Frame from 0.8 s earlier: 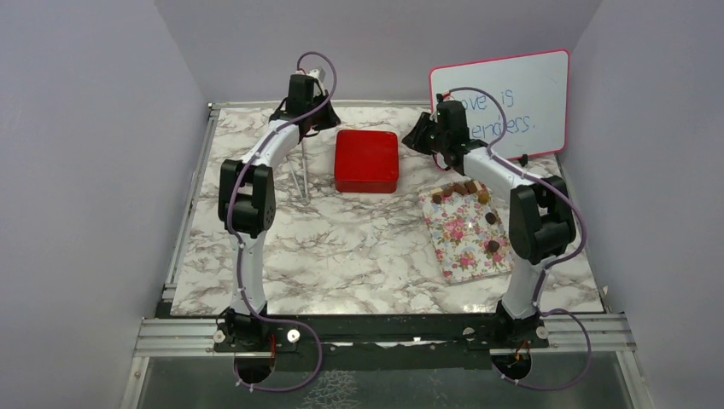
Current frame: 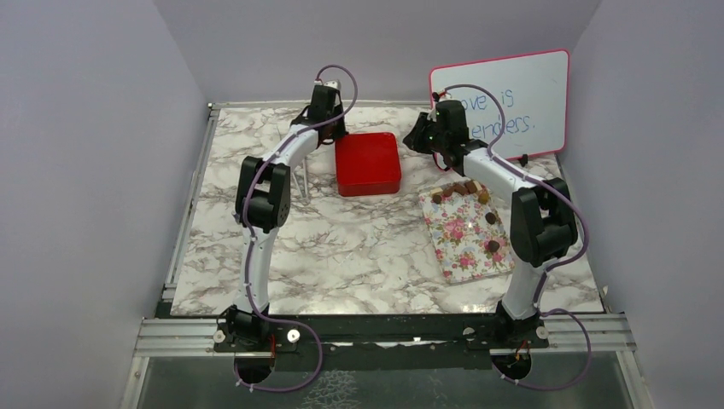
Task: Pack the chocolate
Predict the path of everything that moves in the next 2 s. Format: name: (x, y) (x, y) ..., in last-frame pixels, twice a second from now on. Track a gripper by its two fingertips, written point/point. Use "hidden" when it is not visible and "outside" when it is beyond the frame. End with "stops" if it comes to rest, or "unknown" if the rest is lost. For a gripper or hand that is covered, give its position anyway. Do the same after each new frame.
robot's left gripper: (344, 132)/(344, 132) (340, 111)/(352, 110) (328, 129)/(355, 131) (317, 167)/(343, 177) (315, 179)/(340, 191)
robot's right gripper: (403, 141)/(407, 142) (403, 145)/(420, 147) (415, 171)/(443, 169) (432, 193)/(458, 183) (430, 205)/(454, 195)

